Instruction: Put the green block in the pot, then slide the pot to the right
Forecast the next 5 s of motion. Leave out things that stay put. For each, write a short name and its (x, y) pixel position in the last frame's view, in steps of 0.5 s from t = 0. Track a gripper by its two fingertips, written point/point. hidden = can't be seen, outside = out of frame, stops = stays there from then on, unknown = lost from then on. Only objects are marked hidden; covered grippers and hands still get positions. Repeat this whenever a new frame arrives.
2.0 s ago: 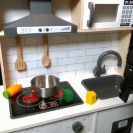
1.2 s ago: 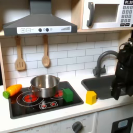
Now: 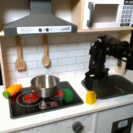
gripper: (89, 89)/(99, 86) (81, 86)/(90, 83) (72, 84)/(82, 81) (66, 86)/(76, 83) (63, 89)/(73, 86) (62, 91)/(72, 89) (61, 93)/(71, 91) (62, 97)/(72, 95) (62, 100)/(71, 98) (64, 100)/(69, 99) (65, 100)/(70, 98)

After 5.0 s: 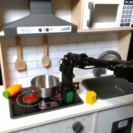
green block: (68, 96) (68, 86) (65, 76) (58, 72) (50, 72) (48, 73) (47, 78) (46, 86) (46, 87) (47, 87) (52, 88)
stainless steel pot: (45, 86) (45, 86) (45, 86) (45, 86) (45, 86) (45, 86) (45, 86) (45, 86) (45, 86) (46, 86) (51, 87)
gripper: (65, 100)/(70, 98) (64, 91)/(69, 89) (61, 80)/(67, 79) (53, 74)/(58, 73) (45, 75)/(50, 73) (43, 76)/(48, 75) (40, 78)/(49, 76) (40, 79)/(50, 77) (41, 83)/(51, 81) (44, 89)/(54, 87) (49, 89)/(59, 87)

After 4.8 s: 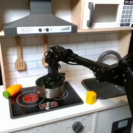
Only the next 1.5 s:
green block: (50, 88) (54, 88) (58, 89) (63, 89)
stainless steel pot: (50, 87) (54, 87) (59, 88) (63, 89)
gripper: (47, 89)/(58, 87) (53, 89)/(63, 87) (58, 89)/(68, 87) (62, 89)/(73, 87)

